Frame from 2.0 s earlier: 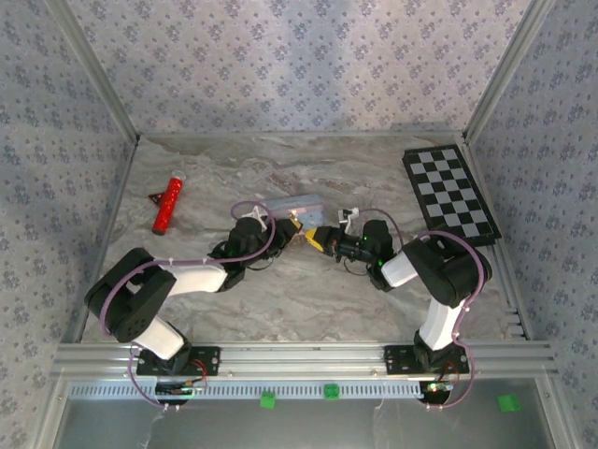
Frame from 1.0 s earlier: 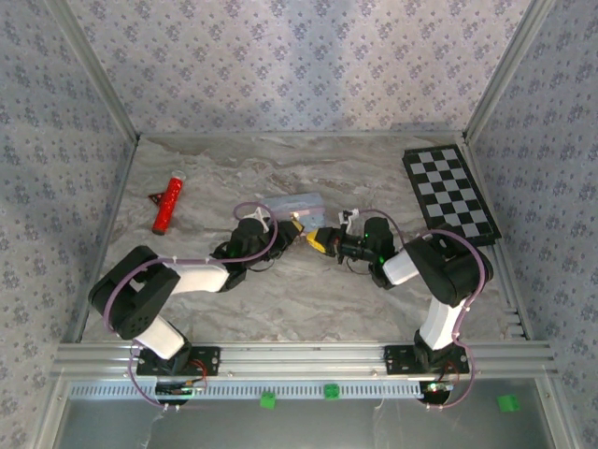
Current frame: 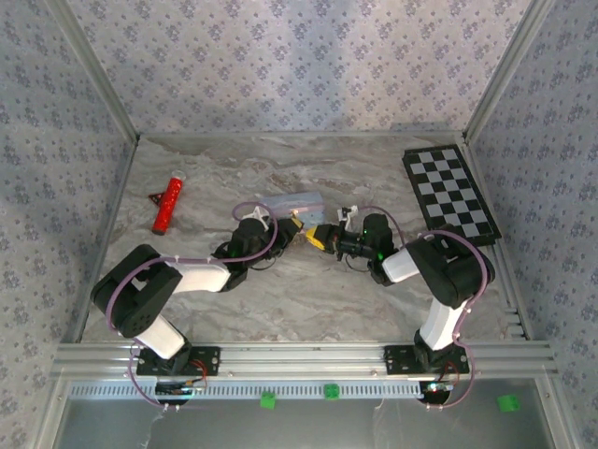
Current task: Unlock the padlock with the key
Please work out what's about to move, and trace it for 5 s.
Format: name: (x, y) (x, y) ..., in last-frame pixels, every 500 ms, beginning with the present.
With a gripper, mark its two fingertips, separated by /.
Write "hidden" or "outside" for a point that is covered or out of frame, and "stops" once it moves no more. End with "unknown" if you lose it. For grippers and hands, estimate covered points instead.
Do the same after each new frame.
light blue tin box: (292, 213) (296, 215) (299, 218) (301, 218) (303, 219) (303, 218) (305, 219) (306, 220) (306, 219) (316, 224) (330, 230)
small black padlock: (300, 222) (302, 221) (304, 220) (306, 221) (307, 222) (308, 222) (309, 224) (311, 225) (312, 225) (318, 236) (327, 252)
small metal key: (306, 231) (308, 231) (311, 230) (313, 231) (314, 231) (314, 231) (316, 232) (318, 232) (319, 231) (326, 242) (334, 256)
robot's left gripper: (300, 228)/(301, 226) (304, 227)/(305, 225) (305, 227)/(306, 225) (307, 229)/(308, 228) (308, 230)/(309, 228) (309, 229)/(310, 228) (309, 231)/(310, 229) (312, 232)/(313, 230) (312, 233)/(313, 231) (316, 241)/(317, 239) (325, 257)/(326, 255)
robot's right gripper: (306, 233)/(306, 233) (311, 232)/(311, 232) (311, 232)/(311, 233) (312, 235)/(312, 235) (314, 234)/(314, 234) (314, 233)/(314, 233) (318, 234)/(318, 234) (322, 230)/(322, 230) (322, 230)/(322, 230) (327, 239)/(327, 239) (337, 256)/(337, 256)

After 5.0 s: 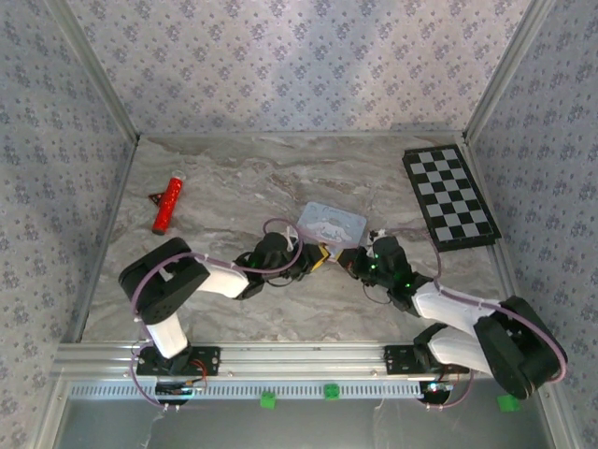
light blue tin box: (331, 230) (326, 226) (321, 222) stops
small black padlock: (328, 253) (325, 248) (320, 242) (316, 236) (318, 230) (321, 227) stops
small metal key: (335, 257) (331, 253) (327, 249) (322, 244) (325, 239) (329, 236) (331, 236) stops
robot's left gripper: (325, 257)/(327, 256) (324, 252)/(324, 250) (318, 243)/(319, 241) (316, 239)/(317, 237) (319, 235)/(319, 233) (323, 234)/(324, 232) stops
robot's right gripper: (336, 257)/(337, 257) (334, 251)/(335, 251) (329, 245)/(329, 245) (323, 244)/(323, 244) (327, 240)/(327, 240) (333, 238)/(333, 238) (334, 237)/(334, 237) (332, 237)/(332, 237) (333, 234)/(333, 234) (333, 233)/(334, 233) (334, 228)/(335, 229)

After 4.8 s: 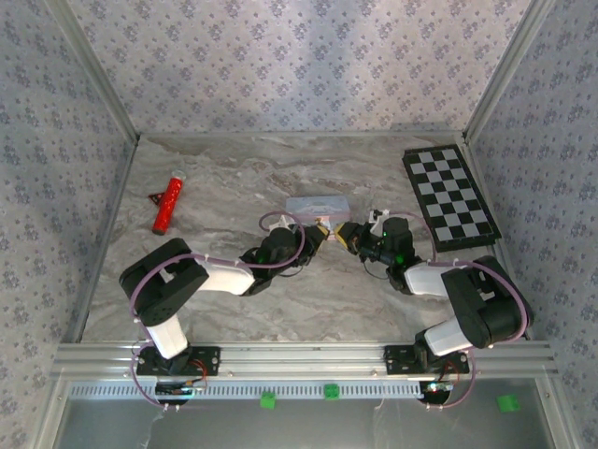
light blue tin box: (319, 219) (319, 220) (316, 221) (315, 220) (316, 217) (324, 219) (334, 224) (331, 225) stops
small black padlock: (324, 227) (324, 227) (322, 224) (321, 223) (321, 222) (326, 228) (332, 235) (328, 242) (324, 250) stops
small metal key: (332, 232) (333, 232) (330, 231) (329, 230) (328, 229) hidden hidden hidden (330, 256) stops
robot's left gripper: (326, 235)/(327, 234) (325, 234)/(326, 233) (325, 231)/(325, 229) (323, 229)/(324, 227) (323, 229)/(323, 227) (327, 227)/(328, 225) (333, 242)/(334, 241) (322, 253)/(323, 251) stops
robot's right gripper: (334, 229)/(335, 231) (335, 230)/(335, 230) (335, 229)/(335, 229) (332, 230)/(332, 230) (330, 228)/(331, 229) (332, 225)/(332, 225) (333, 237)/(343, 245) (334, 250)/(341, 254) (331, 257)/(336, 261) (330, 257)/(332, 259) (329, 255)/(331, 257)

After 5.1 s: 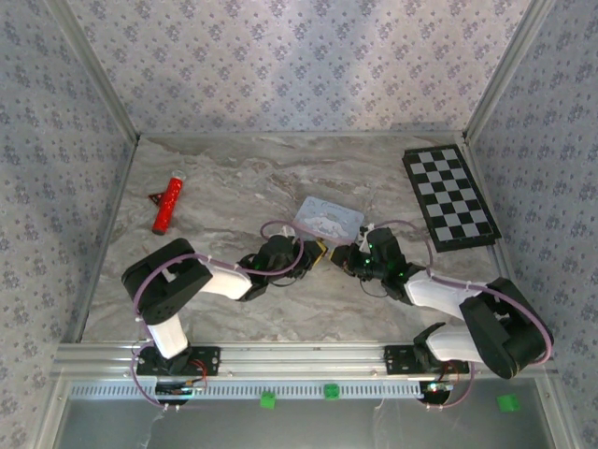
light blue tin box: (328, 225) (320, 229) (310, 230) (303, 232) (301, 232) (300, 232) (301, 232) (302, 232) (309, 229) (319, 224) (321, 223)
small black padlock: (323, 249) (313, 253) (301, 254) hidden hidden (297, 256) (300, 257) (302, 257) (309, 254) (315, 249) (318, 248)
small metal key: (329, 255) (319, 259) hidden hidden hidden hidden (304, 265) (309, 263) (315, 260) (321, 256) (323, 254)
robot's left gripper: (323, 252)/(324, 250) (315, 257)/(317, 255) (298, 258)/(299, 256) (291, 262)/(293, 260) (292, 262)/(294, 260) (295, 257)/(297, 255) (296, 261)/(297, 259) (273, 254)/(285, 243) (261, 236)/(280, 226) (271, 236)/(291, 227) (282, 218)/(305, 215)
robot's right gripper: (329, 256)/(331, 257) (324, 255)/(332, 255) (298, 286)/(306, 276) (296, 278)/(303, 268) (295, 270)/(300, 263) (300, 262)/(301, 261) (301, 269)/(301, 269) (310, 266)/(310, 266) (317, 263)/(317, 263) (323, 258)/(323, 258) (323, 258)/(323, 258)

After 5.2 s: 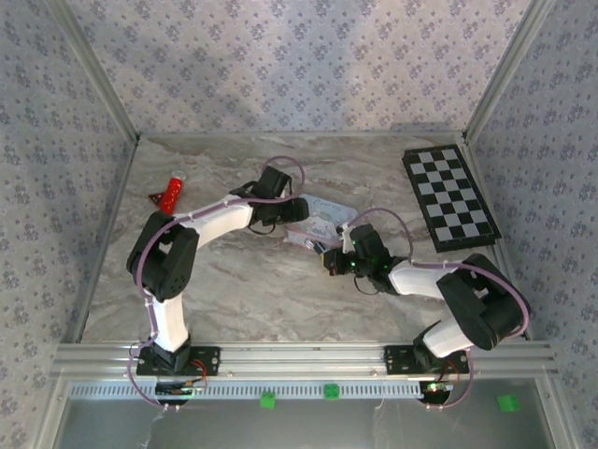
light blue tin box: (320, 224) (320, 224) (320, 222) (319, 220) (318, 217) (318, 217) (319, 216) (321, 215) (328, 211) (333, 208) (333, 208)
small black padlock: (318, 248) (318, 251) hidden hidden hidden hidden (322, 239) (325, 239) (334, 231) (344, 220) (350, 218)
small metal key: (323, 254) (339, 278) (336, 276) (334, 273) stops
robot's left gripper: (278, 218)/(301, 213) (276, 218)/(298, 212) (277, 218)/(298, 212) (275, 218)/(296, 211) (272, 219)/(292, 210) (272, 219)/(292, 210) (272, 219)/(292, 210) (273, 220)/(293, 211) (284, 223)/(305, 215) (293, 224)/(313, 217) (292, 224)/(312, 217)
robot's right gripper: (324, 258)/(324, 258) (332, 264)/(334, 264) (323, 258)/(334, 255) (314, 260)/(331, 255) (310, 255)/(325, 250) (319, 251)/(326, 250) (322, 250)/(329, 249) (325, 246)/(330, 247) (333, 236)/(337, 239) (343, 225)/(345, 228) (350, 219)/(352, 222)

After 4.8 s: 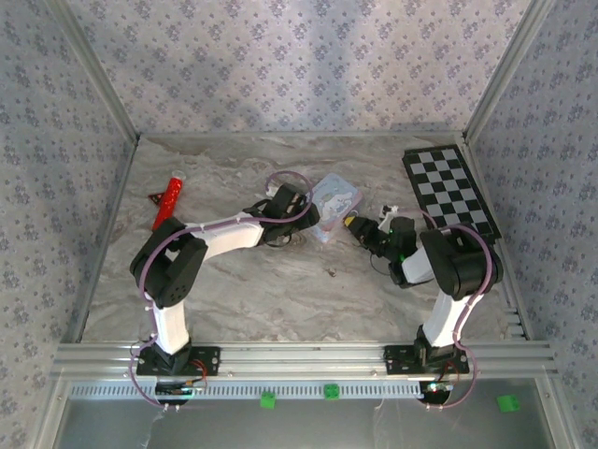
light blue tin box: (333, 208) (333, 208) (328, 212) (320, 220) stops
small black padlock: (349, 217) (353, 220) hidden hidden hidden (344, 274) stops
robot's left gripper: (291, 224)/(311, 216) (292, 224)/(312, 217) (286, 225)/(310, 220) (239, 243)/(266, 240) (224, 256)/(252, 252) (222, 257)/(251, 254) (176, 236)/(212, 228) (133, 250)/(165, 229) (159, 228)/(194, 222) (169, 223)/(202, 221) (164, 219)/(196, 214)
robot's right gripper: (348, 221)/(350, 224) (356, 219)/(358, 222) (355, 239)/(361, 240) (346, 272)/(353, 271) (342, 276)/(351, 274) (339, 274)/(354, 270) (372, 231)/(392, 228) (388, 232)/(414, 229) (390, 229)/(416, 228) (394, 224)/(420, 224) (404, 224)/(429, 225)

